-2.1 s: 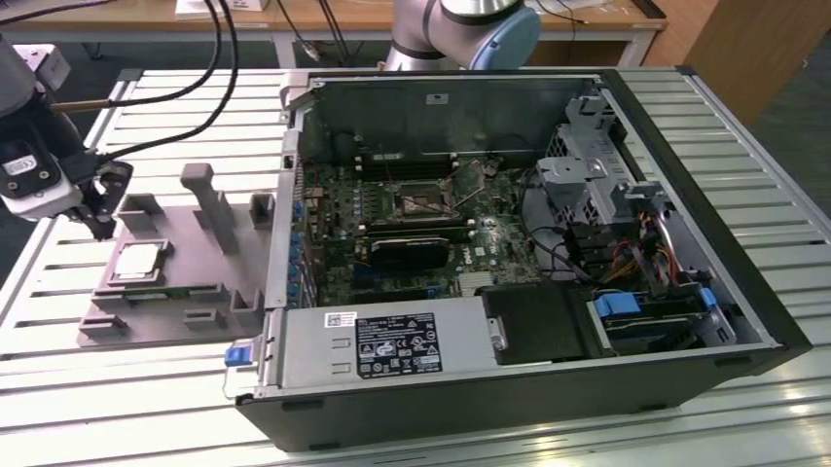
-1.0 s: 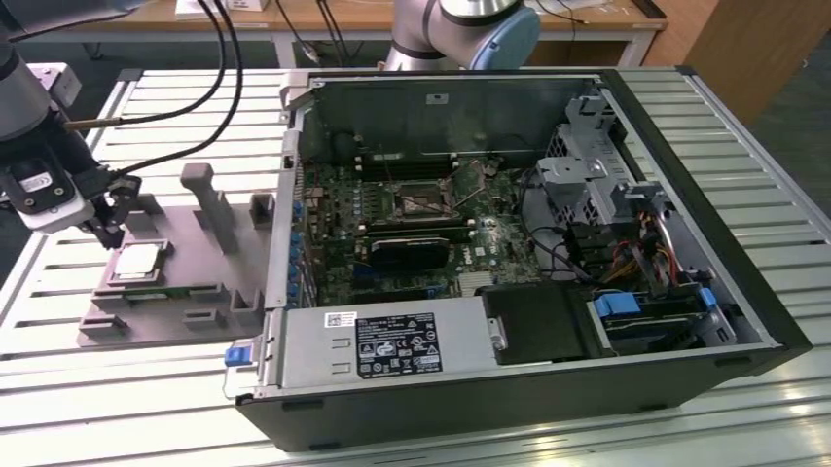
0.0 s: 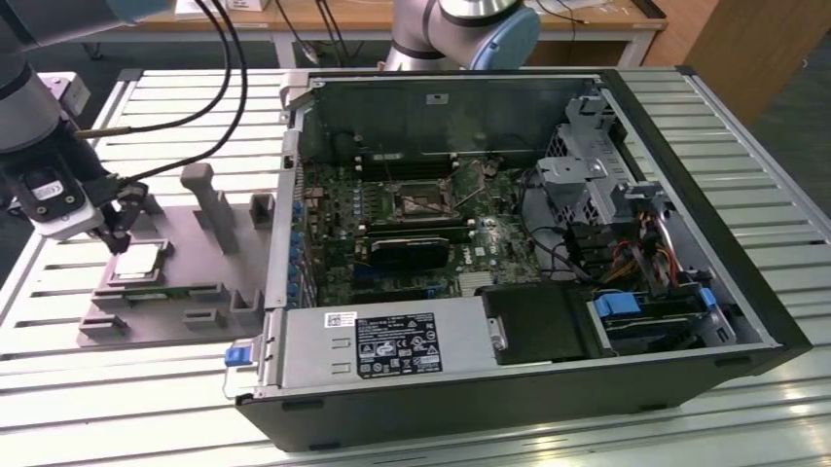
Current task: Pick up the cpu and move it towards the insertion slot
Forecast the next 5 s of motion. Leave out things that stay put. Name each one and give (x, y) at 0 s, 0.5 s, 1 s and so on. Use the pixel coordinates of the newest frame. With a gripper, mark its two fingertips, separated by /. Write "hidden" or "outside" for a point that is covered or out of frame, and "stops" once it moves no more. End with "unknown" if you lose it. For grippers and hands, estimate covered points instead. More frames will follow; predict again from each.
gripper: (126, 244)/(126, 244) (130, 248)/(130, 248) (134, 253)/(133, 253) (136, 255)/(136, 255) (136, 256)/(136, 256) (138, 256)/(134, 256) (147, 255)/(125, 257) (156, 253)/(114, 256) (158, 253)/(112, 256) stops

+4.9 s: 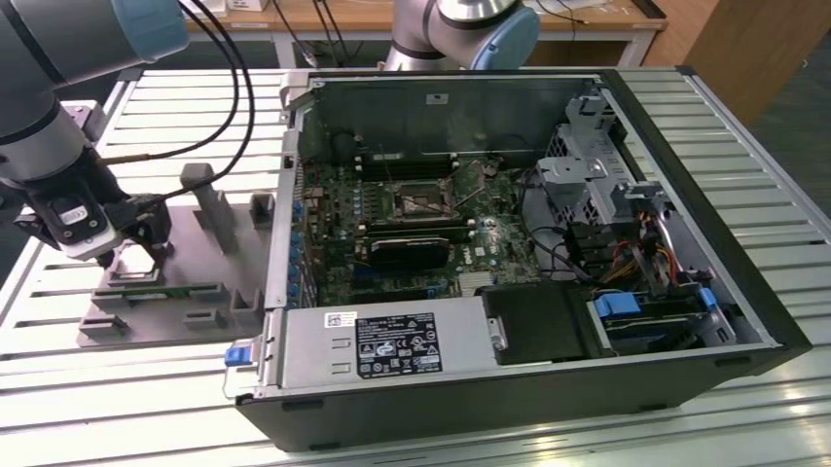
silver square CPU: (136, 261) (136, 261) (136, 261) (136, 261) (136, 261) (136, 261) (134, 258) (132, 255) (130, 252) (127, 248) (124, 244)
gripper: (162, 255)/(116, 259) (163, 255)/(118, 258) (165, 256)/(119, 259) (165, 257)/(120, 260) (165, 257)/(120, 260) (162, 258)/(124, 260) (161, 258)/(125, 260) (161, 257)/(125, 260) (158, 253)/(121, 256) (154, 248)/(117, 251) (150, 242)/(112, 245)

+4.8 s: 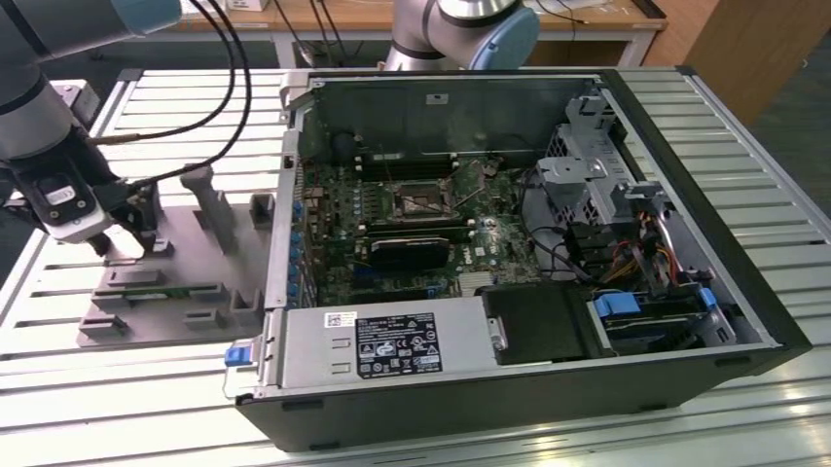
silver square CPU: (126, 246) (120, 240) (114, 233) (107, 224) (99, 215) (88, 204) (79, 192) (69, 180) (59, 167) (48, 155) (38, 143)
gripper: (152, 245)/(114, 247) (147, 238)/(108, 241) (142, 231)/(102, 234) (136, 224)/(96, 226) (129, 214)/(88, 217) (120, 202)/(77, 205) (113, 191)/(68, 194) (103, 178)/(57, 181) (94, 165)/(46, 168) (86, 153)/(37, 156) (77, 141)/(26, 144)

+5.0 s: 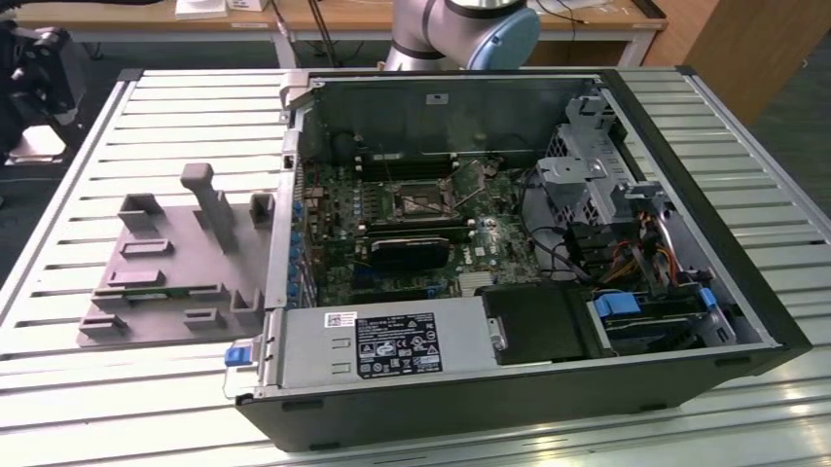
silver square CPU: (38, 143) (32, 136) (29, 132) (34, 132) (51, 132) (70, 131) (94, 129) (119, 128) (144, 127) (169, 126) (193, 126)
gripper: (77, 141)/(26, 144) (70, 130)/(17, 133) (69, 130)/(17, 132) (74, 129)/(22, 132) (88, 129)/(37, 132) (107, 128)/(55, 131) (130, 128)/(79, 130) (155, 127)/(105, 130) (179, 126)/(129, 129) (202, 126)/(153, 128) (226, 125)/(177, 127)

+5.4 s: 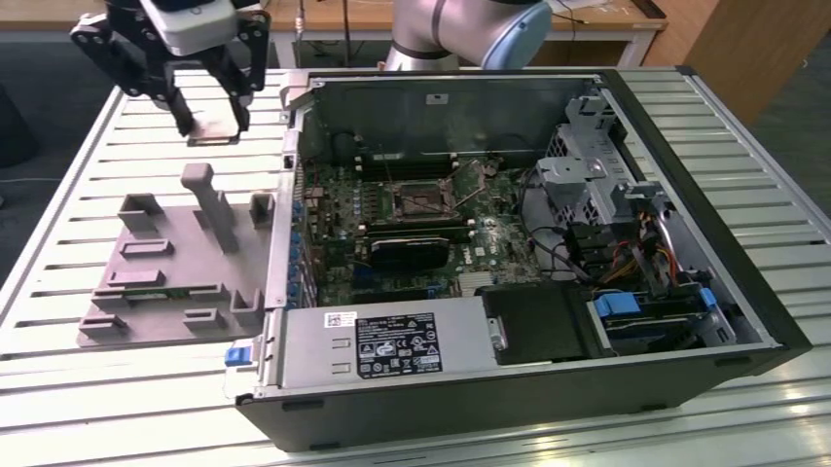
silver square CPU: (213, 126) (237, 125) (261, 124) (285, 123) (309, 122) (332, 121) (354, 121) (377, 121) (398, 120) (417, 119) (426, 120)
gripper: (245, 125)/(196, 127) (267, 124)/(219, 126) (290, 123)/(242, 126) (313, 123)/(266, 125) (336, 122)/(289, 124) (358, 121)/(312, 124) (381, 121)/(335, 123) (402, 120)/(357, 122) (422, 120)/(378, 122) (439, 119)/(395, 121) (447, 120)/(403, 122)

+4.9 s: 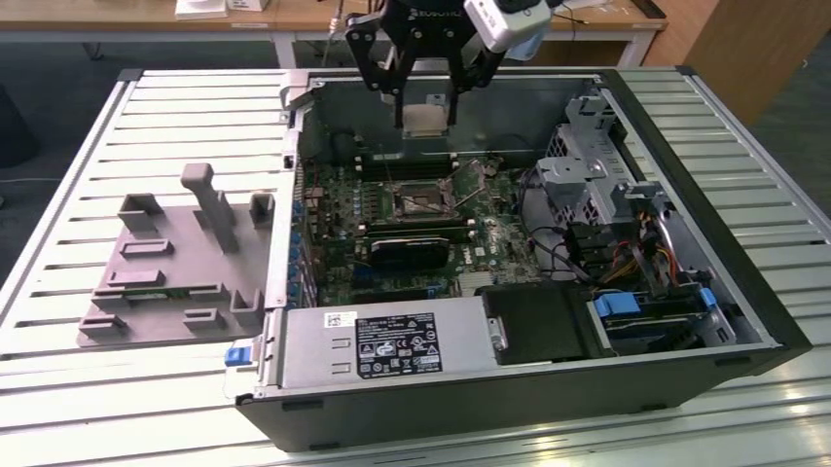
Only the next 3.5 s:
silver square CPU: (425, 119) (430, 121) (434, 119) (436, 115) (436, 111) (436, 107) (435, 103) (435, 99)
gripper: (446, 120)/(402, 121) (451, 121)/(408, 123) (455, 119)/(412, 121) (457, 116)/(415, 117) (458, 111)/(417, 112) (457, 107)/(417, 108) (455, 103)/(416, 104) (454, 100)/(415, 101)

